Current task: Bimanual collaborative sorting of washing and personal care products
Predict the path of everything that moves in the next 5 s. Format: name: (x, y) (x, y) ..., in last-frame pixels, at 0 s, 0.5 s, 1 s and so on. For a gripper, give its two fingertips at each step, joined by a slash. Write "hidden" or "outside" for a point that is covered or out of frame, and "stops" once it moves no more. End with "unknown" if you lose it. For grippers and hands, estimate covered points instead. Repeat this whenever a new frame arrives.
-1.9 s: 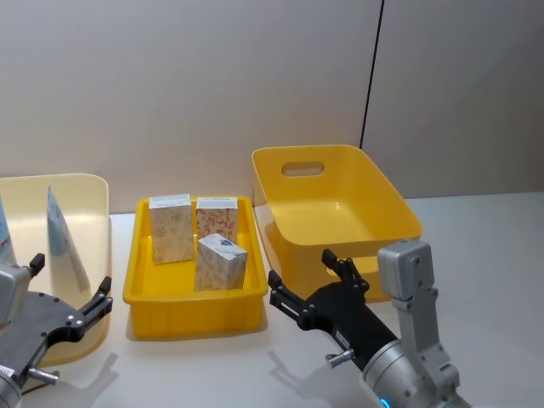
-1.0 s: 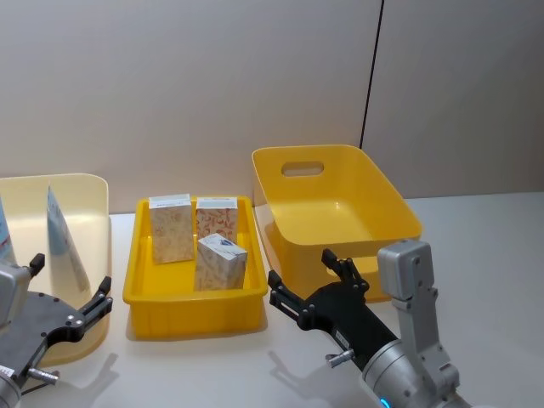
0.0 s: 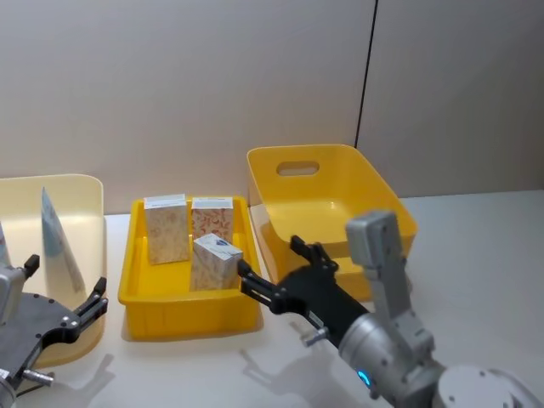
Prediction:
white patterned soap box with blue logo: (219, 266) (219, 266) (219, 266) (219, 266) (219, 266) (215, 266) (211, 266) (209, 266) (213, 246) (221, 197) (230, 148)
right gripper: (241, 264)/(295, 241) (207, 251)/(259, 224) (199, 248)/(251, 225) (192, 249)/(242, 228) (179, 258)/(229, 236) (180, 259)/(226, 240) (185, 259)/(221, 243) (190, 258)/(216, 246) (195, 236)/(220, 225) (205, 181)/(232, 173) (216, 126)/(243, 122)

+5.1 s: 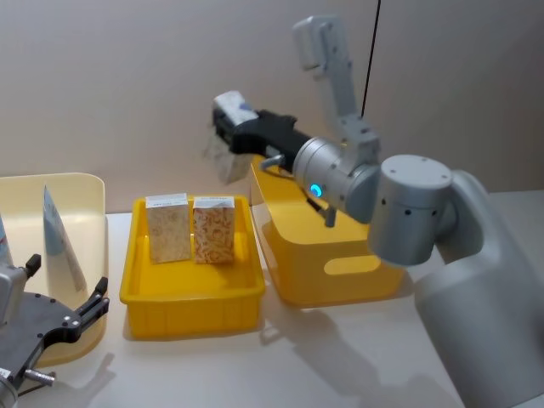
white patterned soap box with blue logo: (232, 138) (269, 152) (305, 167) (342, 181) (334, 212) (334, 220) (347, 226) (346, 237) stops
left gripper: (37, 257)/(104, 280) (37, 257)/(104, 280) (37, 257)/(104, 280) (37, 257)/(104, 280) (40, 256)/(107, 280) (41, 256)/(107, 280) (41, 256)/(107, 280) (40, 256)/(106, 280) (26, 254)/(93, 276) (0, 239)/(64, 257) (0, 224)/(46, 238)
right gripper: (218, 115)/(246, 111) (255, 130)/(282, 127) (293, 145)/(319, 142) (331, 161)/(355, 157) (321, 188)/(348, 185) (315, 197)/(355, 193) (316, 179)/(365, 177) (328, 143)/(378, 143) (343, 109)/(394, 112) (351, 95)/(401, 98) (354, 90)/(405, 94)

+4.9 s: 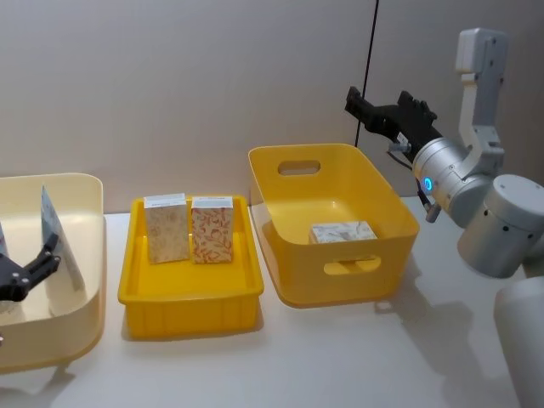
left gripper: (0, 223)/(54, 236) (0, 231)/(17, 246) (0, 243)/(3, 259) (0, 247)/(3, 263) outside outside outside (0, 243)/(3, 256) outside outside outside

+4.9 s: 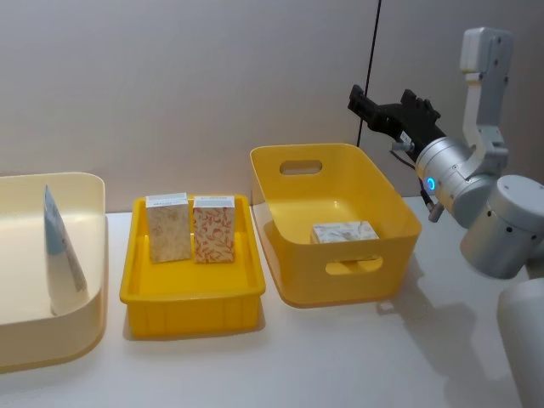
blue and white cleanser tube: hidden hidden hidden (17, 53) (62, 43) (105, 36) (107, 46) (111, 55) (119, 64) (126, 73) (129, 79)
left gripper: outside outside outside (6, 33)/(12, 44) (36, 17)/(54, 29) (66, 3)/(94, 16) (76, 15)/(102, 28) (85, 27)/(110, 40) (96, 36)/(120, 50) (105, 46)/(129, 60) (108, 53)/(132, 68)
right gripper: (356, 88)/(408, 93) (358, 88)/(410, 93) (360, 88)/(411, 94) (357, 88)/(408, 93) (343, 89)/(394, 91) (326, 90)/(375, 89) (294, 102)/(340, 94) (265, 114)/(306, 98) (242, 128)/(279, 102) (219, 142)/(252, 106) (194, 148)/(229, 107)

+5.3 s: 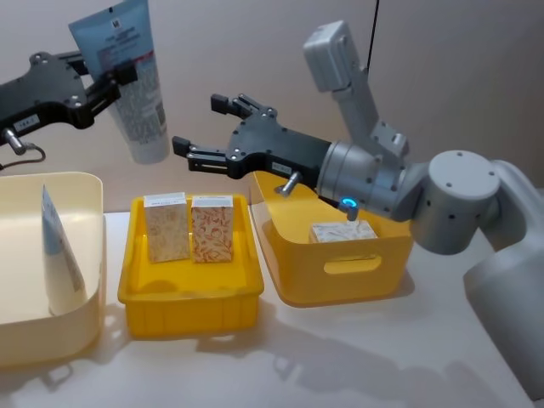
blue and white cleanser tube: (130, 82) (137, 82) (142, 82) (145, 81) (145, 81) (144, 81) (143, 80) (147, 78) (164, 71) (231, 50) (300, 48)
left gripper: (109, 57)/(133, 71) (116, 57)/(139, 72) (122, 56)/(144, 72) (125, 56)/(148, 72) (127, 57)/(150, 73) (126, 55)/(151, 74) (123, 52)/(156, 78) (125, 47)/(162, 84) (127, 43)/(167, 88) stops
right gripper: (176, 145)/(214, 102) (151, 147)/(192, 103) (133, 150)/(174, 109) (121, 143)/(165, 105) (117, 130)/(161, 98) (119, 123)/(157, 97) (121, 121)/(155, 98) (128, 119)/(160, 96) (146, 111)/(179, 91) (207, 85)/(243, 75) (273, 81)/(310, 76)

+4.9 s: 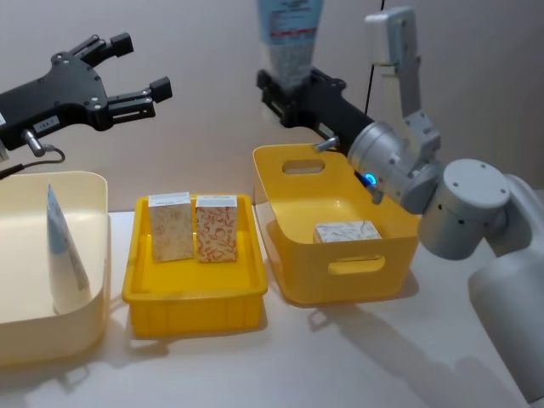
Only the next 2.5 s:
blue and white cleanser tube: (289, 42) (344, 75) (370, 118) (364, 180) (350, 219) (344, 231)
right gripper: (263, 76)/(299, 71) (316, 99)/(351, 97) (344, 138)/(378, 138) (345, 156)/(389, 158) (344, 161)/(393, 162) (344, 163)/(394, 164)

